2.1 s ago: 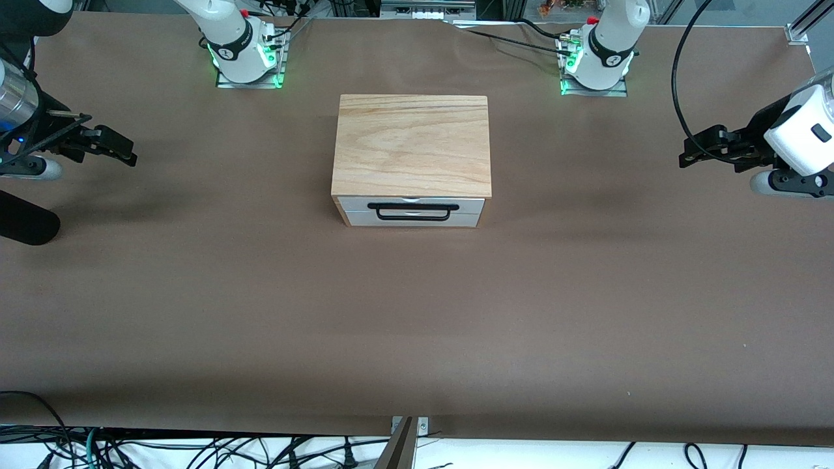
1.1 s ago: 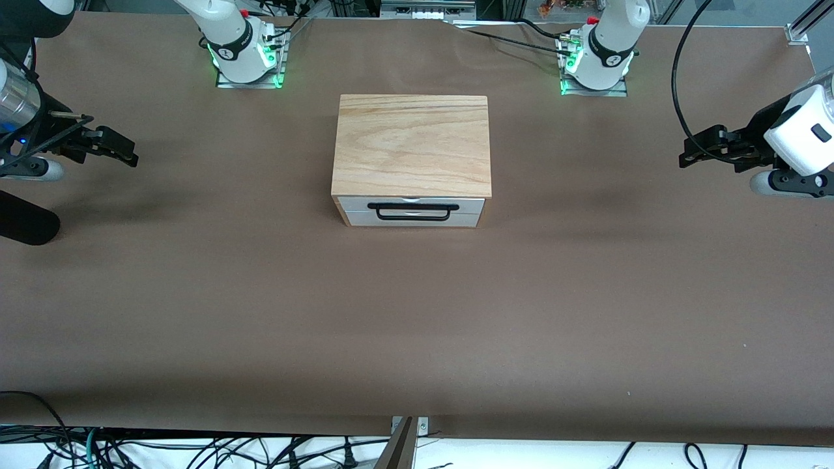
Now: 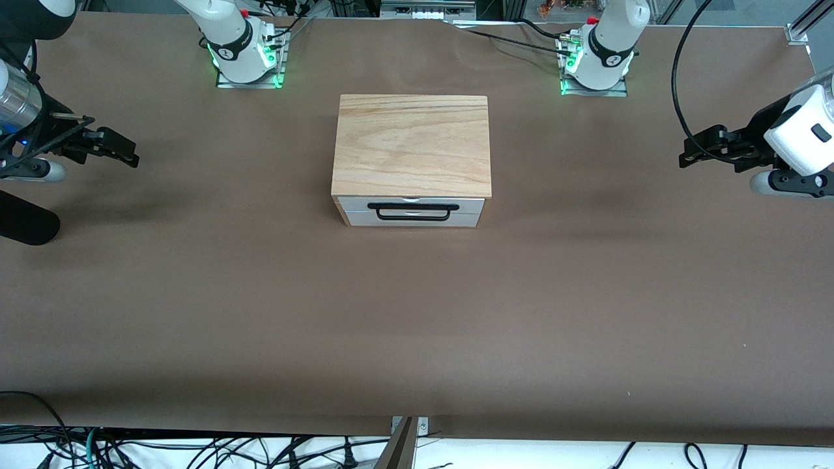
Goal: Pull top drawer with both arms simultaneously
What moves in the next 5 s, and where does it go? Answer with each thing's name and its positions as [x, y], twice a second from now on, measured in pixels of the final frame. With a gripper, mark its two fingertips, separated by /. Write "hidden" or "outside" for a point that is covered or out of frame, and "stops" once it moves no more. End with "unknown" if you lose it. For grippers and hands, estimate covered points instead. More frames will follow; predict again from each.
robot's left gripper: [682, 162]/[732, 166] [681, 162]/[732, 167] [656, 174]/[702, 180] [602, 197]/[641, 205] [546, 222]/[573, 235] [504, 231]/[520, 245] [476, 236]/[488, 246] [441, 226]/[453, 235] [440, 214]/[448, 226] [444, 207]/[446, 221] [440, 209]/[441, 220]
robot's right gripper: [87, 160]/[134, 163] [119, 166]/[160, 167] [194, 185]/[220, 181] [249, 211]/[261, 201] [287, 225]/[290, 213] [336, 224]/[339, 210] [361, 221]/[364, 209] [380, 218]/[381, 210] [385, 215]/[386, 209] stops

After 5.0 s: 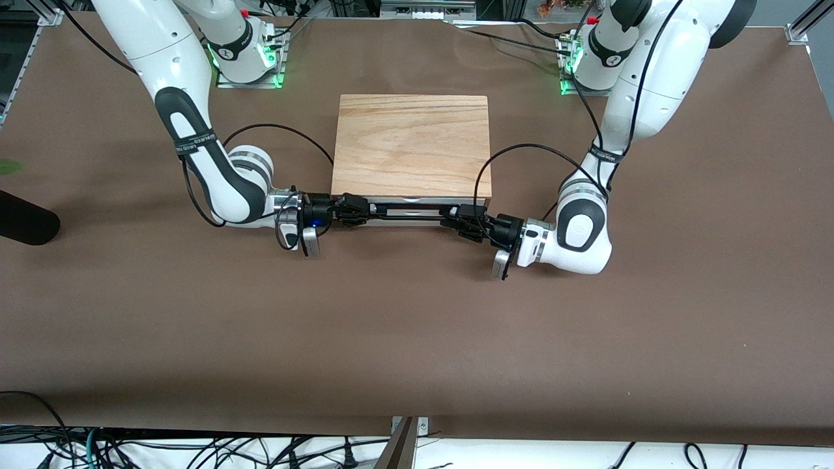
wooden drawer with white front and black handle: [412, 164] [412, 164] [412, 164] [412, 166] [412, 169] [412, 177] [412, 189] [412, 203] [411, 213] [410, 219] [409, 223]
robot's left gripper: [440, 209]/[441, 220] [438, 210]/[438, 216] [434, 210]/[434, 212] [434, 210]/[434, 212] [435, 213]/[435, 216] [435, 225]/[435, 227] [435, 241]/[435, 243] [433, 256]/[433, 258] [430, 269]/[431, 271] [429, 276]/[430, 278] [428, 279]/[429, 281]
robot's right gripper: [387, 213]/[387, 210] [387, 213]/[387, 210] [387, 213]/[387, 210] [387, 213]/[388, 210] [388, 217]/[388, 214] [388, 229]/[388, 226] [387, 244]/[387, 241] [385, 258]/[386, 256] [383, 269]/[383, 267] [382, 276]/[382, 274] [381, 278]/[381, 276]

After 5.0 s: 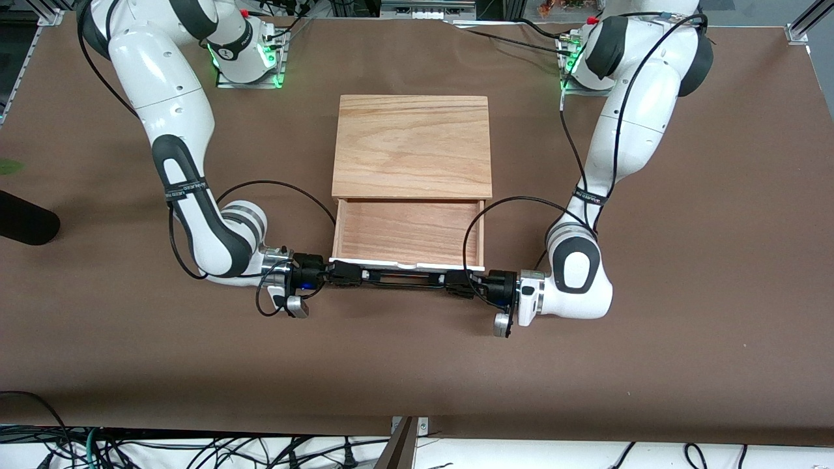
robot's left gripper: [428, 279]/[429, 281] [428, 280]/[429, 282] [429, 286]/[431, 291] [436, 293]/[441, 303] [437, 293]/[442, 304] [438, 291]/[449, 300] [460, 282]/[482, 294] [511, 279]/[536, 292] [573, 280]/[606, 294] [636, 263]/[677, 277] [681, 234]/[732, 250]
robot's right gripper: [381, 278]/[381, 276] [381, 279]/[381, 277] [386, 284]/[387, 281] [388, 285]/[392, 275] [376, 284]/[385, 271] [339, 283]/[357, 264] [289, 277]/[314, 252] [200, 245]/[236, 221] [126, 200]/[175, 186] [96, 169]/[145, 166] [95, 165]/[143, 167]

